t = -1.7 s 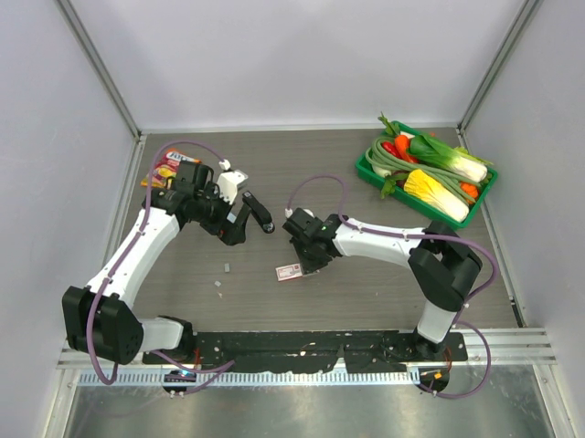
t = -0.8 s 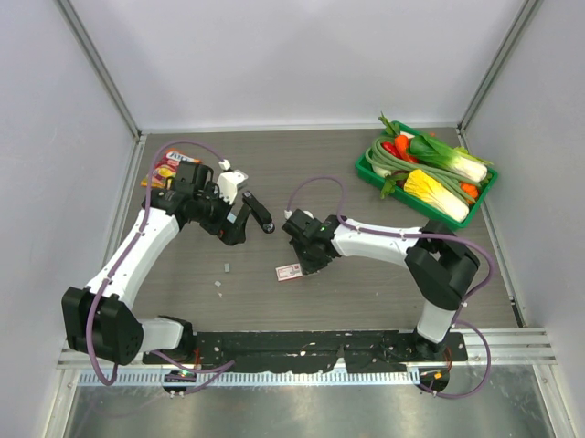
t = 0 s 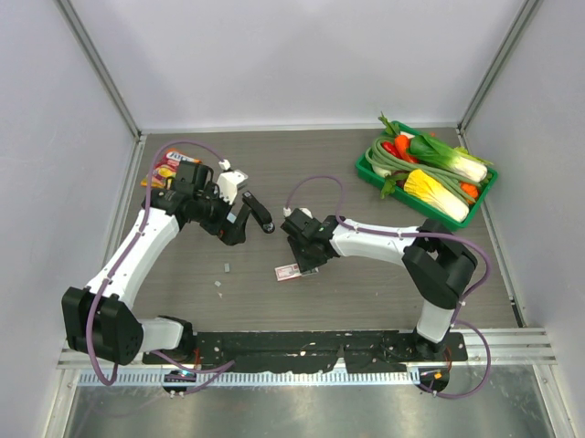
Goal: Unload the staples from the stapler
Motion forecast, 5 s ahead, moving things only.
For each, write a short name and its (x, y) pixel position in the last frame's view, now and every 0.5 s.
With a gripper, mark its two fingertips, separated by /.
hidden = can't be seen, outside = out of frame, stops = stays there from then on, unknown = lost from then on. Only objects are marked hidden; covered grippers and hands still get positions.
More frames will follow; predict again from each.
robot's left gripper: (222, 222)/(245, 239) (222, 222)/(245, 239) (224, 223)/(247, 239) (222, 226)/(245, 243) (199, 236)/(223, 250) (156, 225)/(186, 228) (151, 230)/(180, 233) (153, 231)/(182, 234) stops
robot's right gripper: (302, 270)/(310, 266) (302, 266)/(309, 263) (309, 264)/(310, 263) (305, 263)/(306, 262) (296, 253)/(303, 251) (234, 264)/(249, 257) (222, 264)/(239, 256) (223, 266)/(233, 261) (223, 269)/(235, 263) (231, 267)/(239, 263) (232, 267)/(240, 263)

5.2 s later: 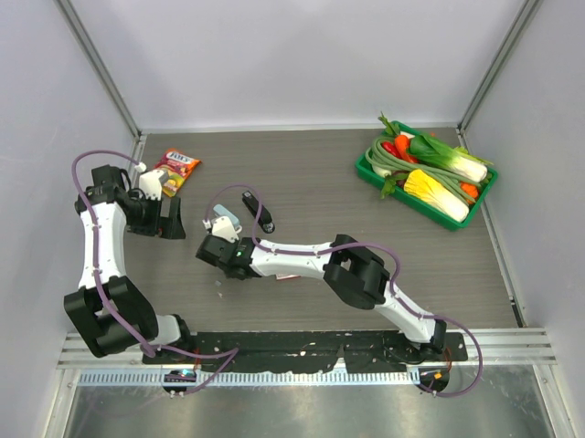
robot's right gripper: (233, 267)/(240, 263) (238, 267)/(242, 264) (278, 268)/(283, 266) (309, 273)/(313, 272) stops

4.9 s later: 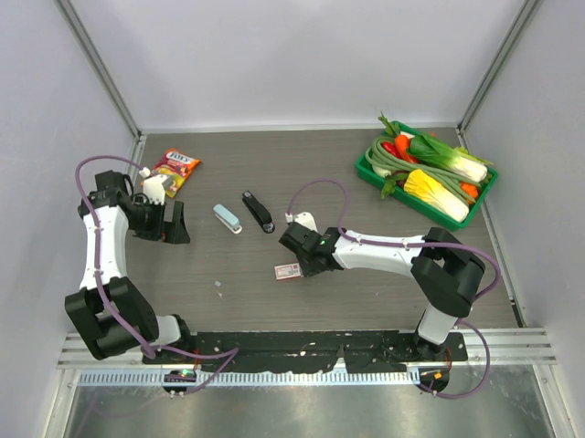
robot's left gripper: (163, 235)/(189, 239) (163, 235)/(189, 239) (163, 235)/(189, 239) (163, 235)/(189, 239) (163, 235)/(189, 239) (163, 235)/(189, 239) (163, 236)/(189, 240) (163, 236)/(189, 240) (163, 236)/(189, 240) (163, 236)/(189, 240) (181, 237)/(205, 245)
robot's right gripper: (309, 269)/(313, 268) (307, 271)/(315, 267) (308, 268)/(312, 266) (310, 268)/(311, 267) (308, 270)/(308, 270) (304, 269)/(304, 269) (307, 267)/(307, 267) (313, 265)/(313, 265) (314, 266)/(314, 266) (312, 265)/(313, 265) (319, 262)/(320, 262)

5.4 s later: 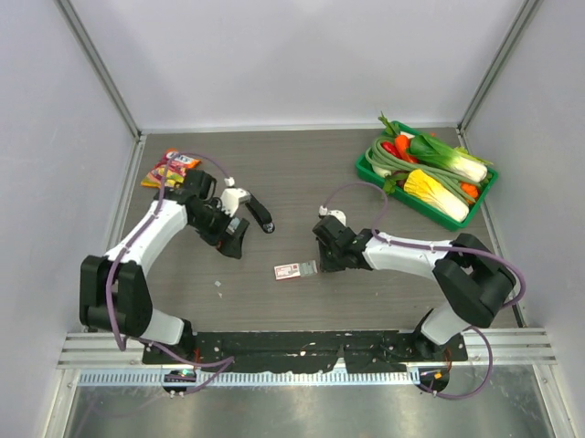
robot's left gripper: (221, 241)/(241, 256) (246, 249)/(261, 269) (252, 255)/(264, 276) (256, 257)/(267, 276) (257, 259)/(267, 277) stops

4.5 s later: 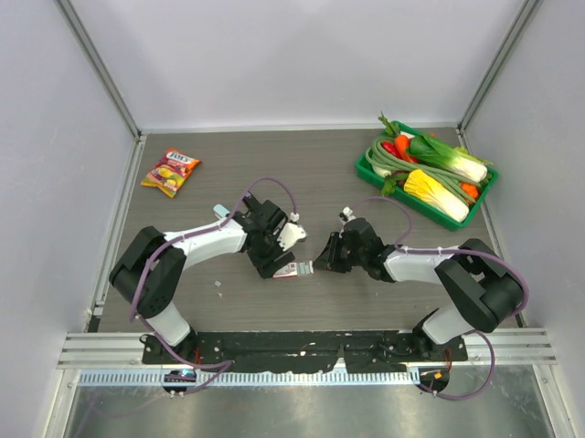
robot's left gripper: (261, 257)/(272, 276) (261, 257)/(271, 275) (262, 258)/(271, 274) (264, 258)/(272, 274) (263, 259)/(271, 274) (263, 259)/(271, 274) (264, 258)/(273, 273) (265, 258)/(274, 273) (267, 258)/(276, 273) (262, 235)/(279, 261) (209, 214)/(235, 231)
robot's right gripper: (314, 265)/(317, 266) (313, 265)/(315, 266) (310, 266)/(313, 267) (302, 269)/(304, 269) (295, 266)/(297, 266) (298, 269)/(304, 270) (306, 272)/(306, 272) (302, 269)/(302, 269) (302, 267)/(303, 267) (314, 250)/(325, 252) (324, 229)/(343, 230)

